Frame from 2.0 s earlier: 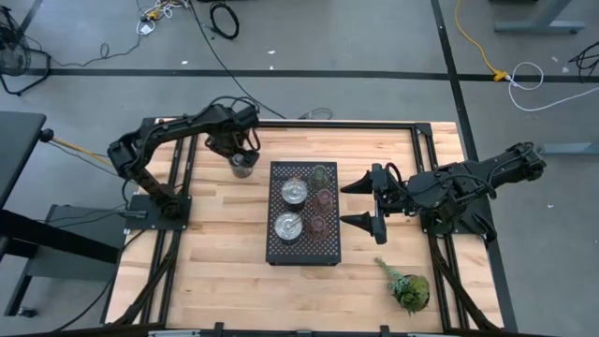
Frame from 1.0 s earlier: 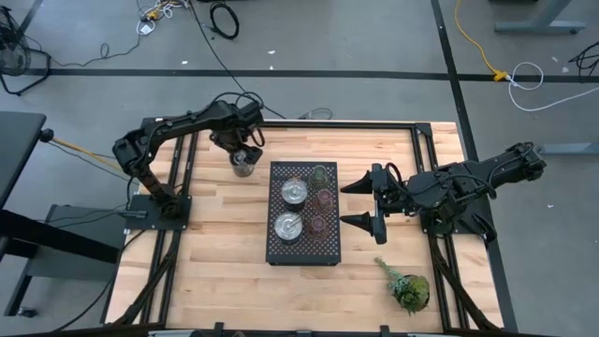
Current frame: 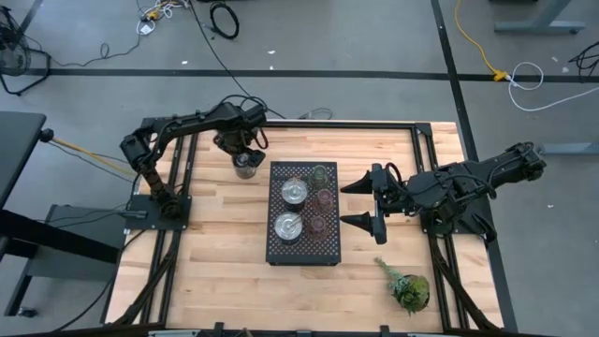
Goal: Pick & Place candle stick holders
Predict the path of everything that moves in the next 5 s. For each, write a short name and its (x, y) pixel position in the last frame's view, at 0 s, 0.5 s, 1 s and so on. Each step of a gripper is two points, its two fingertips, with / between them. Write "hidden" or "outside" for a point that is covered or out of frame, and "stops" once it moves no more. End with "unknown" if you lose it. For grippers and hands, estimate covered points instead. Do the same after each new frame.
glass jar with silver lid and straw: (245, 167) (245, 167) (245, 167) (250, 160) (255, 154) (264, 157) (277, 166) (284, 170) (288, 169) stops
robot's left gripper: (235, 156)/(252, 167) (235, 157)/(252, 168) (235, 159)/(252, 168) (229, 156)/(245, 167) (235, 144)/(252, 154) (250, 147)/(267, 156) (267, 153)/(284, 163) (271, 160)/(289, 170) (275, 157)/(294, 168) (276, 157)/(294, 168) (275, 160)/(291, 172)

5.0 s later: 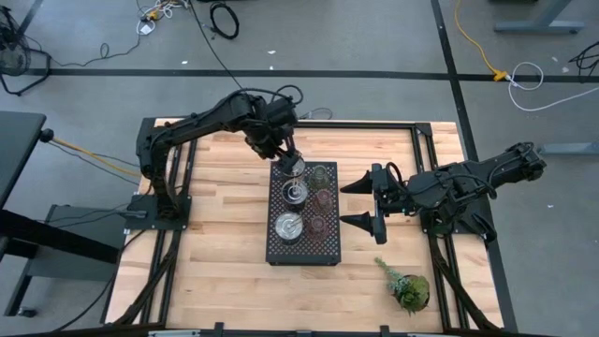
robot's left gripper: (275, 160)/(291, 172) (233, 137)/(247, 157) (191, 145)/(201, 167) (206, 170)/(211, 187) (218, 170)/(217, 188) (229, 175)/(233, 188) (232, 178)/(235, 191) (232, 178)/(236, 192) (233, 179)/(237, 194) (235, 183)/(241, 199) (236, 186)/(243, 202)
robot's right gripper: (338, 218)/(340, 192) (335, 210)/(338, 184) (381, 173)/(386, 152) (391, 187)/(386, 167) (402, 190)/(390, 173) (390, 184)/(385, 169) (378, 191)/(377, 176) (380, 191)/(378, 176) (407, 162)/(401, 152) (411, 146)/(409, 138) (392, 154)/(397, 146)

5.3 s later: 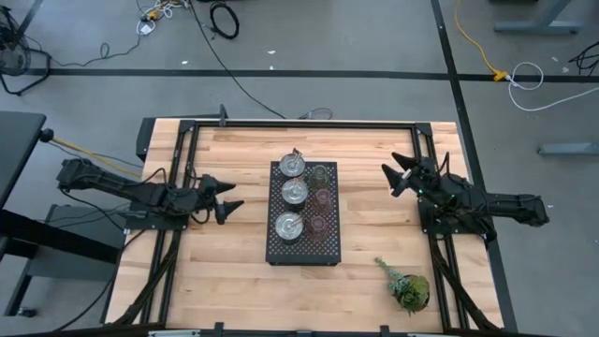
robot's left gripper: (236, 186)/(243, 202) (236, 186)/(243, 202) (236, 186)/(243, 202) (234, 179)/(237, 193) (231, 176)/(232, 189) stops

